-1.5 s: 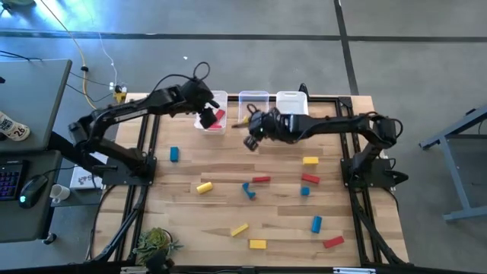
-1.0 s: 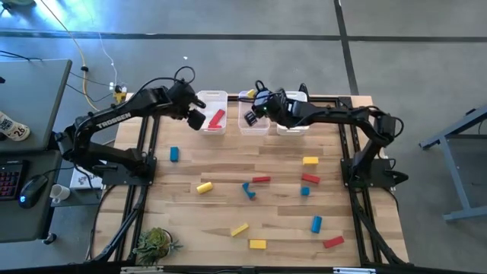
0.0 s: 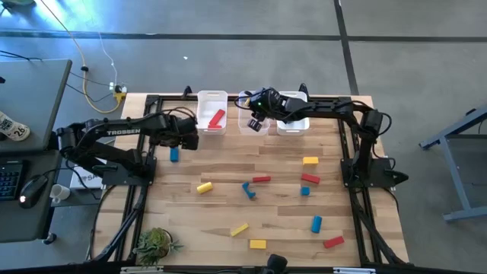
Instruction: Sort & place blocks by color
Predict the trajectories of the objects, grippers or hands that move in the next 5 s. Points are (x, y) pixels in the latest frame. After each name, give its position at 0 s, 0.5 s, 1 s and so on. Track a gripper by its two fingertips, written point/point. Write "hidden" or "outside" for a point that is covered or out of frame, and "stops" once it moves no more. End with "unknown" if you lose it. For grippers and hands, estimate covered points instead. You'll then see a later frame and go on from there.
yellow rectangular block: (249, 103) hidden hidden hidden hidden hidden (255, 117) stops
blue rectangular block: (174, 154) (174, 154) (174, 154) (174, 154) hidden hidden (215, 146) stops
robot's left gripper: (173, 144)/(183, 145) (166, 150)/(176, 151) (167, 153)/(177, 154) (170, 153)/(177, 154) (177, 151)/(181, 152) (204, 146)/(206, 148) (216, 147)/(218, 151) (219, 149)/(220, 154) (221, 149)/(222, 155) stops
robot's right gripper: (253, 109)/(255, 106) (253, 111)/(255, 107) (253, 110)/(256, 107) (253, 112)/(257, 105) (248, 119)/(253, 111) (241, 141)/(244, 132) (234, 155)/(233, 145) (231, 152)/(230, 142) (225, 154)/(224, 143) (223, 155)/(222, 143) (220, 152)/(219, 140)

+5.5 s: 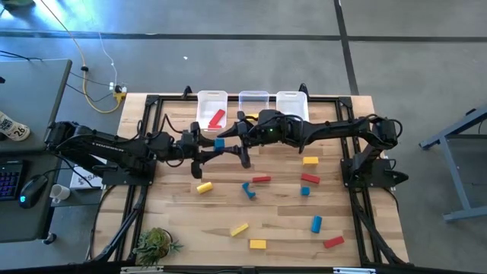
blue rectangular block: (219, 144) (218, 143) (219, 142) (230, 140) (246, 129) hidden hidden hidden (282, 112) stops
robot's right gripper: (219, 149)/(218, 137) (218, 148)/(218, 142) (218, 147)/(218, 142) (227, 142)/(228, 136) (249, 129)/(251, 124) (275, 113)/(278, 109) (288, 109)/(292, 106) (289, 115)/(294, 111) (290, 121)/(296, 114) (296, 139)/(300, 130) (309, 159)/(309, 149)

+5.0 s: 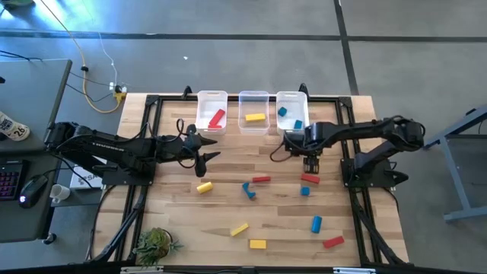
robot's left gripper: (218, 143)/(221, 152) (218, 143)/(221, 152) (218, 142)/(221, 152) (218, 142)/(221, 152) (218, 142)/(221, 152) (218, 142)/(221, 152) (218, 142)/(220, 152) (217, 143)/(220, 153) (217, 146)/(220, 156) (214, 145)/(217, 155) (207, 140)/(212, 148)
robot's right gripper: (309, 159)/(309, 149) (309, 164)/(308, 155) (307, 167)/(307, 158) (301, 164)/(302, 159) (267, 148)/(268, 144) (251, 122)/(253, 117) (255, 114)/(258, 110) (253, 118)/(256, 114) (251, 118)/(257, 109) (250, 131)/(255, 121) (258, 166)/(258, 154)

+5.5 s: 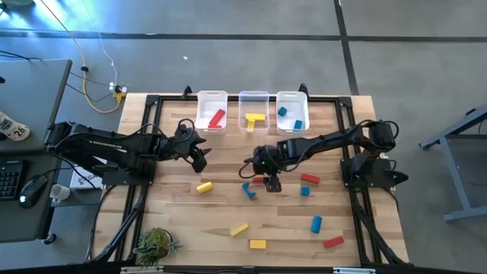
red rectangular block: (261, 180) (261, 180) (260, 178) (257, 175) (247, 169) (234, 162) (228, 156) (227, 154) (225, 153) (218, 140) (212, 127)
robot's left gripper: (206, 141)/(211, 149) (206, 141)/(211, 149) (209, 139)/(214, 147) (213, 137)/(218, 145) (216, 145)/(219, 155) (217, 150)/(219, 159) (220, 150)/(221, 160) (221, 148)/(222, 157) (221, 152)/(222, 153) (218, 146)/(218, 148) (209, 122)/(209, 123)
robot's right gripper: (262, 182)/(261, 170) (265, 184)/(264, 173) (265, 181)/(265, 177) (264, 179)/(264, 177) (249, 171)/(249, 169) (238, 163)/(237, 161) (231, 158)/(230, 156) (229, 157)/(229, 155) (229, 155)/(229, 152) (231, 156)/(232, 149) (236, 160)/(239, 150)

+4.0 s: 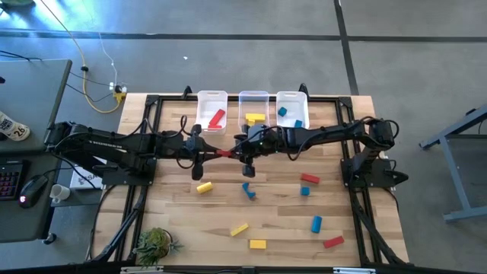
red rectangular block: (225, 153) (218, 140) (212, 127) (206, 117) hidden hidden hidden hidden hidden hidden hidden
robot's left gripper: (221, 152)/(222, 153) (218, 146)/(218, 148) (209, 122)/(209, 123) (204, 118)/(205, 119) (206, 114)/(209, 117) (206, 109)/(210, 113) (209, 103)/(213, 108) (211, 109)/(215, 114) (212, 111)/(216, 116) (212, 111)/(216, 116) (215, 116)/(219, 122)
robot's right gripper: (229, 155)/(229, 152) (231, 156)/(232, 149) (236, 160)/(239, 150) (235, 162)/(239, 152) (235, 172)/(238, 162) (235, 179)/(239, 169) (237, 188)/(241, 179) (243, 196)/(248, 188) (245, 198)/(251, 189) (248, 194)/(250, 190) (249, 177)/(251, 173)

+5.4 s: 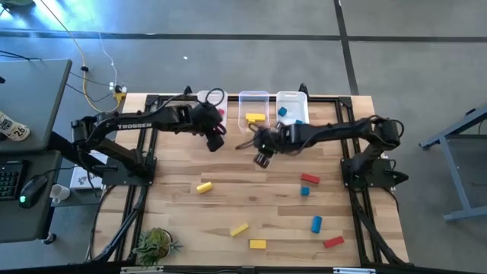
yellow cylinder block: (204, 187) (204, 187) (204, 187) hidden hidden hidden hidden hidden (231, 170) hidden hidden
robot's left gripper: (218, 127)/(221, 133) (219, 144)/(221, 151) (214, 154)/(216, 161) (210, 160)/(214, 169) (204, 172)/(209, 181) (201, 180)/(206, 189) (201, 185)/(205, 194) (203, 188)/(205, 193) (220, 179)/(221, 183) (233, 155)/(234, 160) (240, 140)/(242, 144)
robot's right gripper: (260, 146)/(263, 142) (281, 121)/(285, 117) (292, 116)/(296, 112) (292, 118)/(295, 115) (289, 120)/(295, 114) (289, 121)/(295, 114) (289, 121)/(295, 114) (286, 125)/(292, 119) (290, 136)/(296, 128) (298, 154)/(301, 145) (309, 155)/(313, 145)

